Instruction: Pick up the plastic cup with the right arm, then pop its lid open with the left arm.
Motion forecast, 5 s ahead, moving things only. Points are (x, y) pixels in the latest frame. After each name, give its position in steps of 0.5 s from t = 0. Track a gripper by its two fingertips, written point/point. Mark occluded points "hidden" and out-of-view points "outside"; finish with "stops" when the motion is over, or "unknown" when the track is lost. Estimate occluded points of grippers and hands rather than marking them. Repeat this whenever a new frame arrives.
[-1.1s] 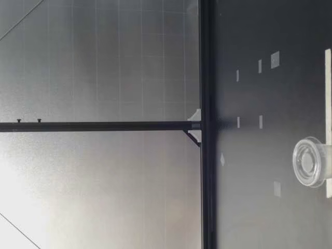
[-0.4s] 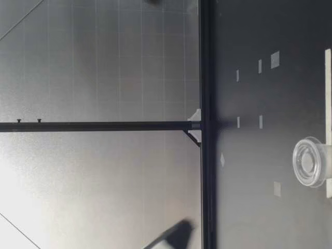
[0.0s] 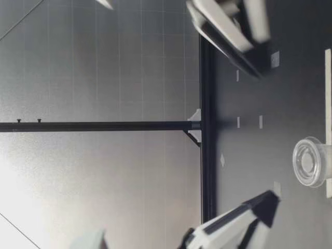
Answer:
clear plastic cup: (317, 162) (317, 162) (317, 162) (317, 162) (317, 161) (314, 160) (294, 152) (261, 147) (208, 147) (155, 147) (226, 116)
clear round plastic lid: (308, 162) (308, 162) (308, 162) (309, 166) (311, 170) (309, 171) (289, 162) (254, 156) (199, 154) (144, 152) (274, 156)
left gripper: (274, 193)/(270, 191) (288, 184)/(282, 180) (295, 178)/(288, 175) (301, 179)/(295, 175) (308, 179)/(301, 175) (308, 180)/(301, 176) (284, 182)/(279, 181) (241, 182)/(250, 181) (169, 177)/(209, 174) (96, 172)/(169, 168) (71, 173)/(143, 161)
right gripper: (267, 73)/(258, 78) (325, 136)/(304, 133) (331, 145)/(322, 140) (331, 149)/(322, 143) (331, 153)/(322, 147) (330, 155)/(319, 149) (317, 151)/(306, 146) (288, 150)/(276, 144) (233, 152)/(223, 144) (179, 154)/(169, 144) (255, 125)/(242, 121)

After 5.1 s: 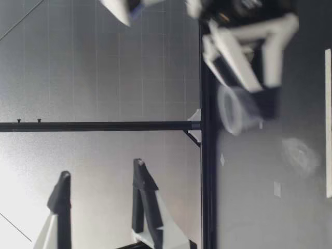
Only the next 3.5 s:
clear plastic cup: (240, 109) (193, 93) (146, 77) (140, 74) stops
clear round plastic lid: (300, 157) (304, 168) (307, 179) stops
left gripper: (66, 173)/(138, 160) (95, 189)/(136, 174) (125, 205)/(135, 188) (140, 209)/(142, 190) stops
right gripper: (271, 119)/(257, 117) (218, 107)/(211, 108) (166, 94)/(164, 100) (158, 92)/(158, 98) stops

